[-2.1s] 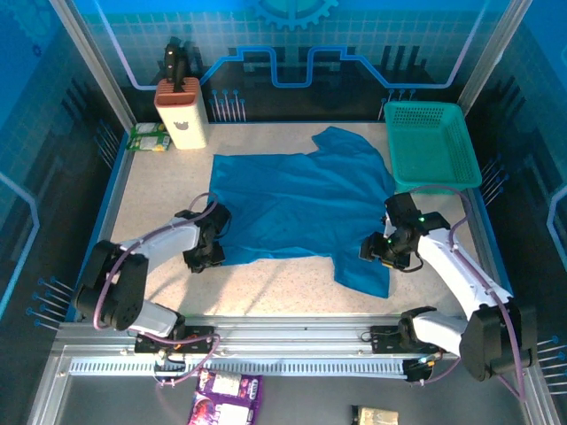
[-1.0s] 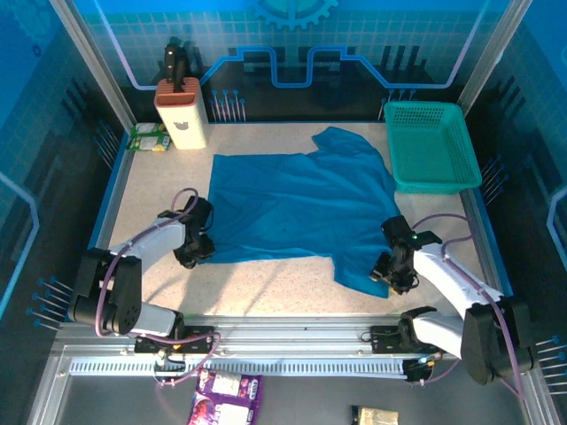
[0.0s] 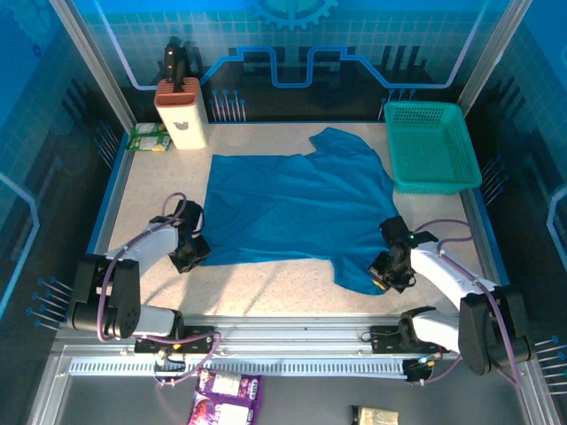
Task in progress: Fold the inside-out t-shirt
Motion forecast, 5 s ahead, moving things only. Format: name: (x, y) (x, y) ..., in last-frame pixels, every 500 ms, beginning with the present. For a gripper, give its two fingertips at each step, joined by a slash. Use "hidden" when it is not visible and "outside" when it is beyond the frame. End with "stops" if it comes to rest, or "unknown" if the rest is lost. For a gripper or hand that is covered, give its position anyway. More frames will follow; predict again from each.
blue t-shirt: (306, 208) (310, 182) (312, 149) (306, 197) (302, 197) (297, 197) (294, 199) (294, 205) (294, 209) (293, 222) (293, 222)
robot's left gripper: (198, 263)/(198, 262) (171, 169)/(171, 169) (102, 80)/(103, 80) (181, 107)/(182, 107) (146, 45)/(146, 45) (193, 216)/(193, 216) (190, 248)/(190, 248) (179, 240)/(185, 233) (217, 245)/(222, 242) (209, 260)/(215, 256) (201, 179)/(209, 174)
robot's right gripper: (378, 283)/(379, 283) (419, 186)/(420, 187) (538, 101)/(539, 101) (438, 86)/(439, 86) (455, 35)/(456, 36) (388, 214)/(389, 214) (379, 259)/(380, 259) (378, 254)/(392, 264) (330, 254)/(350, 262) (342, 274)/(362, 285) (334, 201)/(353, 208)

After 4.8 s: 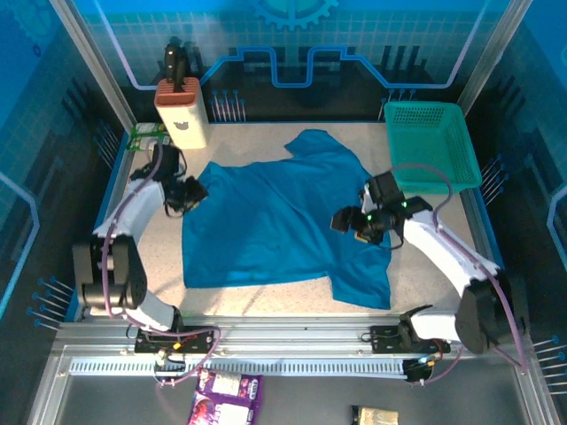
blue t-shirt: (293, 222) (293, 222) (293, 222) (293, 222) (295, 210) (294, 207) (293, 205) (295, 205) (298, 205) (300, 207) (303, 208)
robot's left gripper: (198, 203)/(205, 198) (210, 175)/(218, 170) (210, 181)/(218, 177) (213, 177)/(214, 177) (196, 162)/(196, 162) (187, 175)/(194, 171) (195, 203)/(204, 199) (186, 223)/(198, 220) (196, 231)/(196, 230) (190, 242)/(196, 240) (196, 250)/(204, 246)
robot's right gripper: (335, 227)/(355, 236) (324, 173)/(340, 178) (323, 161)/(339, 165) (328, 162)/(344, 167) (341, 159)/(357, 165) (346, 158)/(362, 165) (332, 158)/(351, 163) (338, 222)/(357, 227) (347, 217)/(365, 224) (354, 215)/(372, 223) (354, 215)/(372, 222)

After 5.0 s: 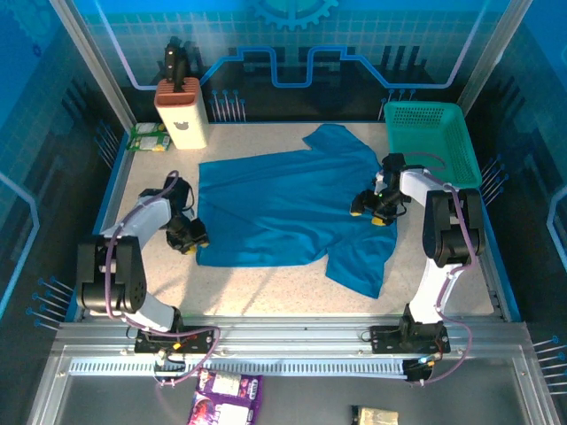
blue t-shirt: (303, 208) (303, 208) (303, 208) (301, 212) (301, 214) (300, 216) (293, 218) stops
robot's left gripper: (196, 250)/(204, 246) (201, 253)/(209, 249) (199, 244)/(199, 243) (196, 284)/(197, 284) (190, 274)/(196, 266) (217, 252)/(222, 249) (197, 236)/(201, 232) (190, 223)/(196, 217) (197, 250)/(203, 242) (194, 254)/(200, 245) (188, 271)/(196, 259)
robot's right gripper: (354, 215)/(372, 222) (354, 215)/(372, 222) (354, 215)/(373, 222) (355, 215)/(374, 222) (359, 214)/(378, 221) (353, 245)/(374, 255) (353, 267)/(375, 278) (362, 280)/(379, 288) (367, 301)/(376, 308) (373, 302)/(382, 311) (372, 306)/(373, 308)

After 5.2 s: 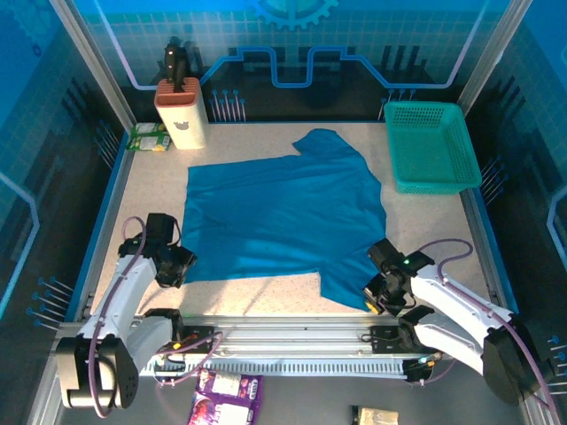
robot's left gripper: (183, 277)/(191, 265) (181, 288)/(185, 281) (181, 282)/(185, 273) (180, 274)/(180, 274) (168, 257)/(169, 257) (173, 249)/(173, 249) (176, 230)/(176, 230) (168, 217)/(174, 212) (199, 246)/(203, 243) (189, 250)/(192, 246) (201, 253)/(204, 250)
robot's right gripper: (372, 307)/(373, 307) (372, 306)/(373, 307) (373, 305)/(373, 306) (373, 287)/(374, 288) (393, 274)/(394, 275) (375, 227)/(376, 227) (363, 191)/(363, 191) (355, 172)/(369, 177) (332, 223)/(348, 228) (345, 241)/(362, 245) (363, 250)/(371, 252)

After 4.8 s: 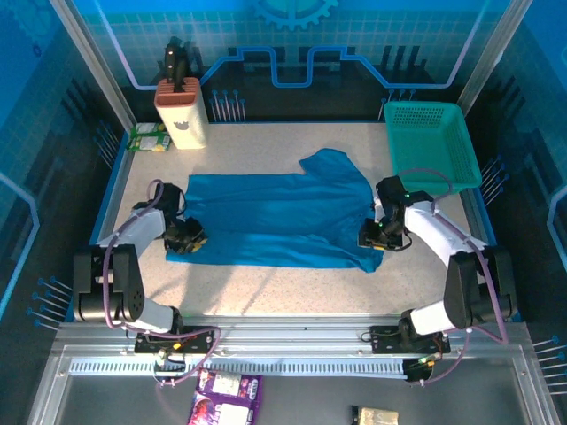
robot's left gripper: (200, 245)/(203, 242) (200, 255)/(203, 251) (198, 256)/(201, 253) (196, 257)/(198, 255) (196, 256)/(198, 253) (211, 240)/(215, 236) stops
robot's right gripper: (363, 244)/(374, 247) (374, 247)/(375, 247) (365, 249)/(377, 254) (372, 264)/(373, 265) (378, 256)/(384, 260) (335, 240)/(350, 246) (323, 236)/(340, 247) (319, 226)/(333, 237) (320, 203)/(334, 213) (324, 225)/(342, 237) (319, 183)/(333, 195)

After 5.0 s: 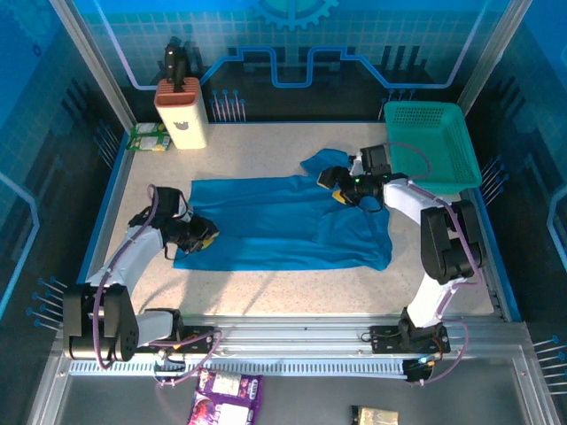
blue t-shirt: (289, 221) (289, 221) (290, 223) (291, 224) (291, 225) (286, 231) stops
robot's left gripper: (212, 239)/(217, 233) (215, 236)/(219, 232) (212, 251)/(215, 248) (209, 240)/(213, 236) (212, 219)/(215, 216) (204, 234)/(207, 231) (196, 230)/(199, 225) (194, 216)/(198, 211) (193, 218)/(198, 213) (183, 193)/(191, 188) (186, 191)/(193, 189)
robot's right gripper: (319, 183)/(333, 195) (333, 221)/(350, 232) (346, 244)/(364, 255) (347, 229)/(365, 238) (347, 232)/(365, 240) (342, 248)/(360, 255) (338, 228)/(355, 233) (337, 169)/(347, 168) (340, 170)/(349, 169) (346, 168)/(347, 168) (346, 168)/(346, 168)

